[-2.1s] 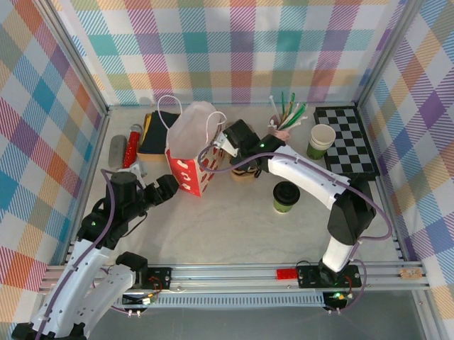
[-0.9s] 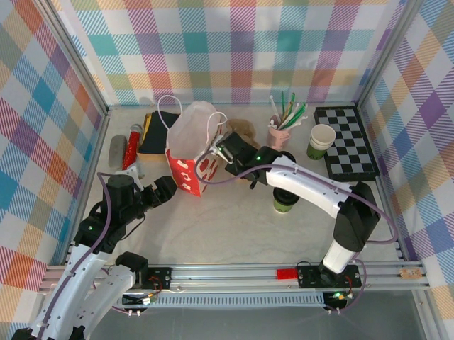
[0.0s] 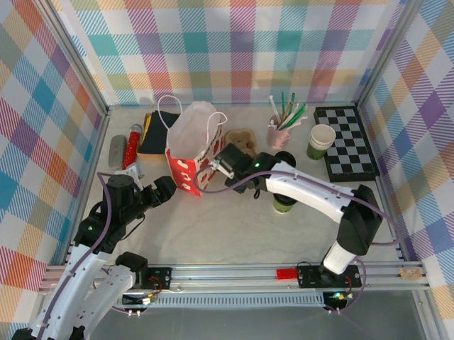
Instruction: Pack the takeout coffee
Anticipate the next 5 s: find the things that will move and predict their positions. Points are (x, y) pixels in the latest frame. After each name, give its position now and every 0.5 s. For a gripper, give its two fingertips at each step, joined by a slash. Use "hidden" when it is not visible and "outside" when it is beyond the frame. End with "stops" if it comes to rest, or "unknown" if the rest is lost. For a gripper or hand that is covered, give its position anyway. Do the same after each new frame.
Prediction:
robot's left gripper: (155, 190)/(172, 181) (153, 190)/(171, 181) (151, 189)/(169, 181) (146, 191)/(165, 183) (145, 191)/(165, 184) (145, 191)/(164, 184) (144, 191)/(164, 184) (135, 181)/(156, 174) (143, 146)/(167, 139) (151, 126)/(173, 123) (163, 131)/(173, 130)
robot's right gripper: (236, 180)/(244, 166) (245, 153)/(253, 137) (245, 166)/(249, 147) (245, 165)/(246, 146) (243, 165)/(244, 146) (243, 162)/(244, 150) (242, 160)/(242, 152) (245, 148)/(246, 140) (249, 150)/(253, 142) (251, 151)/(256, 144) (248, 149)/(254, 141)

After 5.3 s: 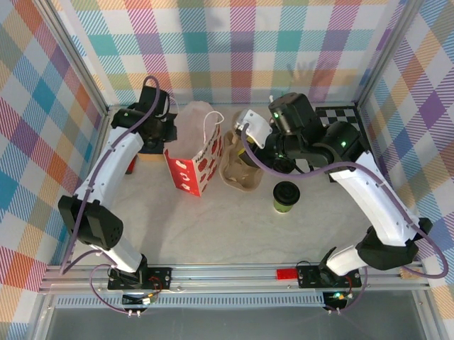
red and white paper bag: (194, 149) (198, 164) (203, 178) (203, 182) (203, 185) stops
brown pulp cup carrier: (243, 150) (237, 152) (231, 154) (218, 155) (206, 157) (198, 161) (200, 165) (202, 171) (203, 173) (203, 177) (204, 183)
robot's left gripper: (165, 134)/(169, 134) (168, 146)/(169, 146) (177, 172)/(179, 172) (172, 182)/(187, 180) (144, 169)/(166, 163) (151, 157)/(168, 150) (161, 157)/(166, 155) (162, 158)/(164, 157) stops
robot's right gripper: (241, 153)/(246, 144) (232, 157)/(236, 148) (224, 157)/(228, 147) (217, 158)/(221, 149) (201, 154)/(205, 145) (193, 165)/(196, 157) (197, 165)/(200, 157) (201, 174)/(204, 167) (202, 174)/(205, 166) (204, 179)/(206, 172) (208, 182)/(210, 175)

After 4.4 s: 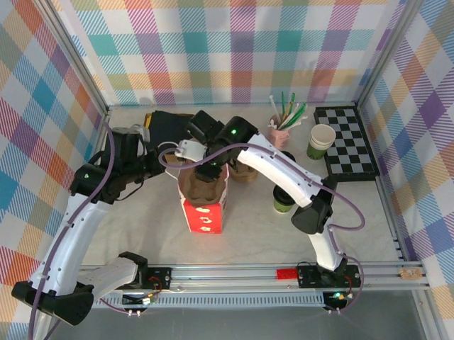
brown pulp cup carrier: (203, 176) (204, 182) (204, 186) (205, 191) (207, 196) (207, 197) stops
robot's left gripper: (162, 160)/(163, 160) (162, 160)/(163, 160) (161, 160)/(162, 160) (161, 160)/(162, 160) (160, 160)/(161, 160) (160, 160)/(160, 160) (160, 160)/(160, 160) (158, 161)/(163, 159) (149, 162)/(168, 155) (139, 156)/(166, 149) (153, 142)/(181, 140)
robot's right gripper: (202, 176)/(205, 168) (208, 181)/(210, 174) (208, 183)/(209, 175) (208, 186)/(209, 178) (210, 190)/(211, 183) (208, 190)/(210, 182) (207, 193)/(210, 177) (199, 189)/(202, 167) (197, 189)/(203, 157) (205, 173)/(223, 143) (227, 131)/(254, 123)

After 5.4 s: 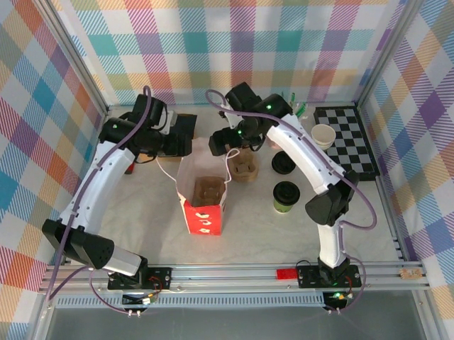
red and white paper bag: (202, 186) (202, 186) (194, 179) (188, 183) (186, 182) (198, 182) (203, 186) (200, 189) (202, 189) (210, 190) (218, 190)
brown pulp cup carrier: (207, 200) (208, 200) (200, 189) (193, 180) (189, 175) (205, 187) (207, 196) (202, 198) (203, 200) (207, 201) (215, 201)
robot's left gripper: (167, 150)/(187, 149) (183, 152)/(189, 152) (178, 148)/(179, 147) (161, 158)/(161, 158) (159, 162)/(160, 162) (179, 149)/(180, 149) (186, 157)/(187, 157) (184, 156)/(184, 156) (186, 154)/(187, 153) (190, 152)/(191, 151) (194, 153)/(195, 152)
robot's right gripper: (216, 151)/(240, 144) (223, 156)/(226, 155) (217, 152)/(217, 152) (209, 147)/(209, 147) (204, 149)/(204, 149) (214, 146)/(214, 145) (223, 155)/(227, 152) (211, 158)/(235, 144) (226, 151)/(251, 136) (233, 160)/(259, 146) (236, 160)/(261, 145)

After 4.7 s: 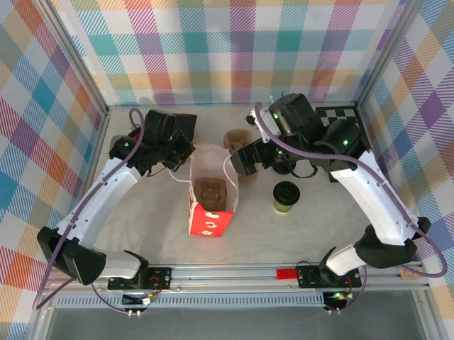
brown pulp cup carrier: (209, 201) (219, 201) stops
robot's left gripper: (191, 151)/(191, 151) (194, 153)/(195, 153) (184, 164)/(201, 142) (169, 142)/(192, 125) (153, 157)/(181, 150) (168, 171)/(194, 167) (178, 176)/(202, 172) stops
robot's right gripper: (235, 160)/(260, 145) (236, 160)/(261, 145) (239, 162)/(265, 147) (249, 159)/(276, 143) (278, 176)/(306, 159) (281, 186)/(308, 174) (281, 192)/(306, 180) (277, 198)/(298, 182) (275, 201)/(295, 184) stops

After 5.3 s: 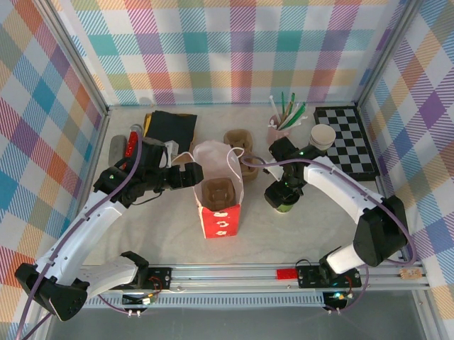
robot's right gripper: (275, 200)/(294, 184) (275, 200)/(294, 184) (272, 201)/(293, 186) (274, 197)/(295, 181) (276, 201)/(296, 186) (276, 201)/(296, 185) (276, 201)/(296, 186) (276, 201)/(297, 186) (276, 205)/(295, 190) (274, 209)/(295, 196) (273, 208)/(294, 196)

